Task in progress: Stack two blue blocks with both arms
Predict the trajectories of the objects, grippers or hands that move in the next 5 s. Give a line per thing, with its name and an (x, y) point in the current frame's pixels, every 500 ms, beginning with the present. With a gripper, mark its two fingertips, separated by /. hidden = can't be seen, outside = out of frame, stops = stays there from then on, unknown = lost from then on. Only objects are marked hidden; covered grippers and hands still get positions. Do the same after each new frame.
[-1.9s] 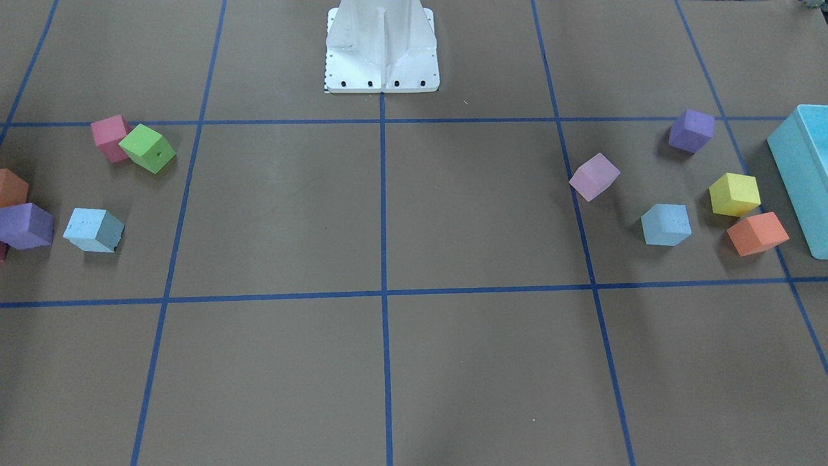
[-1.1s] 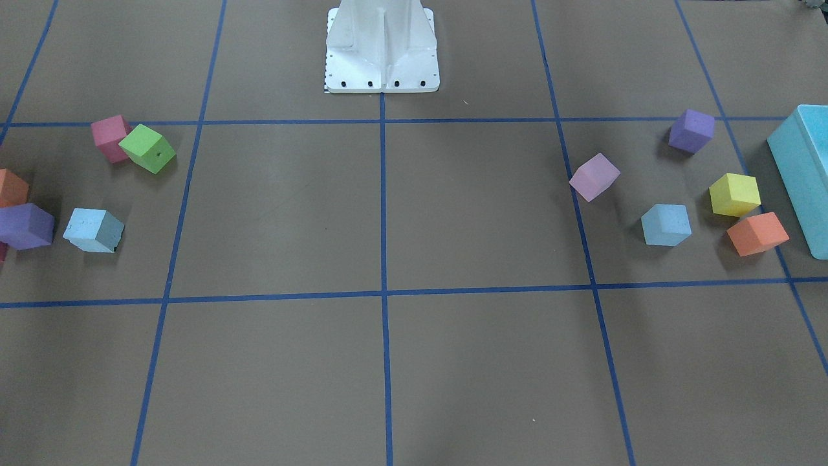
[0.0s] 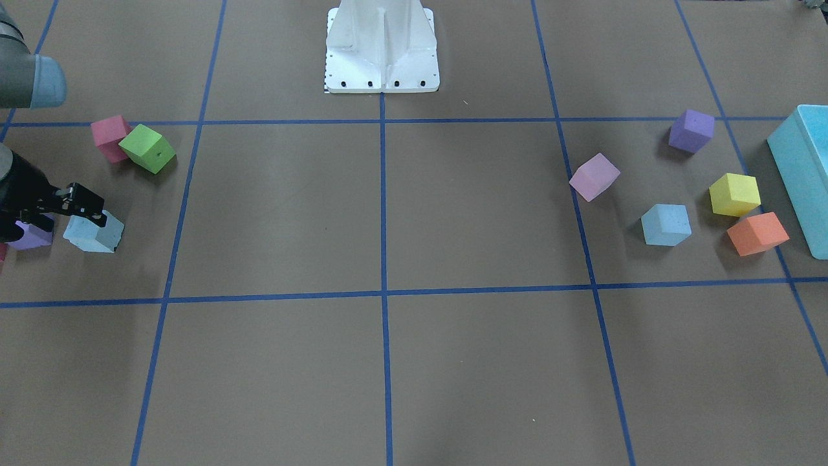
light blue block: (93, 230) (93, 230) (93, 230) (94, 231) (94, 231) (112, 231) (162, 229) (211, 227) (257, 220) (298, 206) (338, 192)
robot's left gripper: outside outside outside outside outside outside outside outside outside/(825, 236) (782, 254)/(733, 251) (726, 256)/(679, 255)
robot's right gripper: (103, 222)/(54, 227) (102, 230)/(54, 233) (103, 234)/(55, 237) (112, 231)/(66, 234) (117, 232)/(74, 235) (115, 234)/(86, 236) (130, 239)/(103, 242) (204, 245)/(177, 247) (287, 217)/(259, 217) (342, 194)/(315, 193) (363, 191)/(336, 191)

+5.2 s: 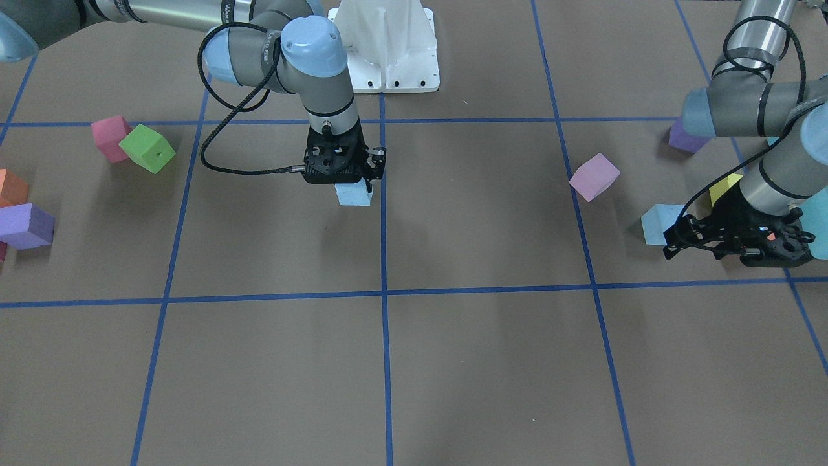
light blue block: (353, 186) (358, 194) (364, 203) (369, 209) (374, 210) (379, 212) stops
robot's left gripper: (711, 255)/(666, 255) (698, 243)/(654, 243) (700, 233)/(657, 232) (696, 232)/(653, 232) (699, 229)/(656, 230) (699, 229)/(656, 230) (699, 229)/(656, 230) (696, 228)/(654, 229) (690, 230)/(651, 231) (682, 234)/(648, 234) (673, 235)/(645, 235)
robot's right gripper: (370, 191)/(343, 191) (382, 203)/(355, 203) (382, 209)/(355, 210) (383, 215)/(357, 216) (393, 216)/(367, 217) (395, 216)/(364, 217) (406, 215)/(361, 216) (351, 243)/(297, 247) (172, 269)/(102, 281) outside outside

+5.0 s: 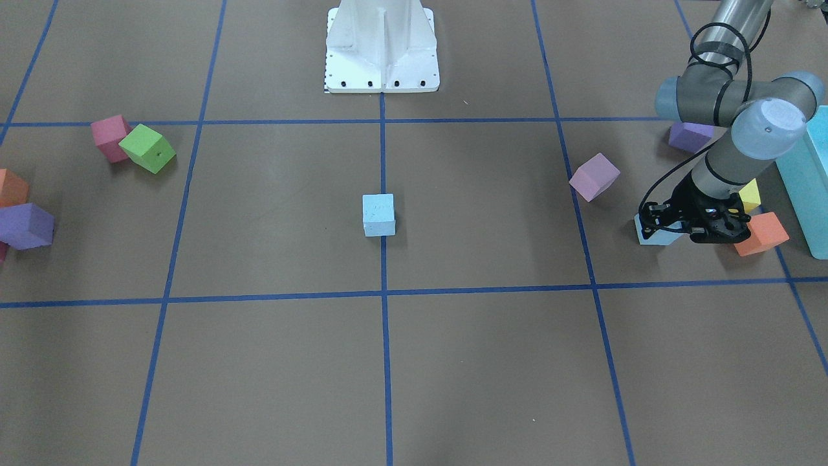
light blue block: (659, 225) (612, 223) (563, 214) (505, 207) (446, 201) (387, 194) (377, 193) stops
robot's left gripper: (671, 235)/(644, 235) (629, 233)/(602, 233) (534, 213)/(505, 215) (440, 194)/(412, 196) (393, 195)/(365, 197) (389, 207)/(361, 209) (395, 212)/(368, 214) (392, 209)/(365, 211) (394, 211)/(365, 212) (404, 210)/(358, 211) (409, 200)/(357, 198)

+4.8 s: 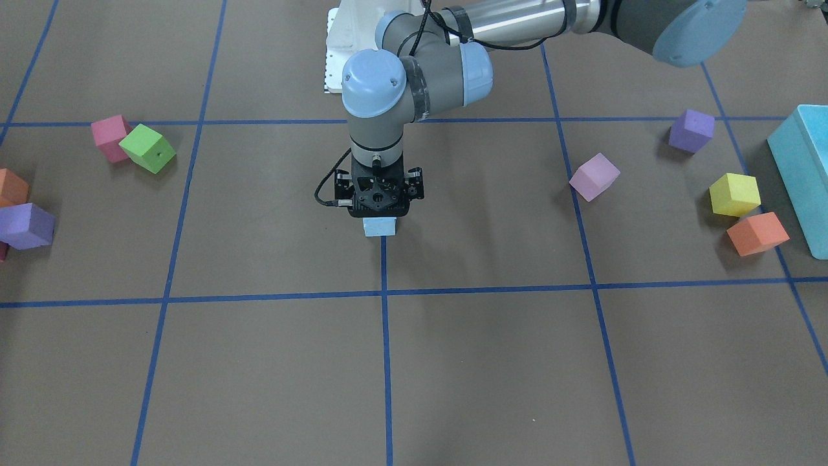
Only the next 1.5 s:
robot's left gripper: (400, 204)/(351, 204) (485, 200)/(424, 195) (775, 208)/(700, 196) outside

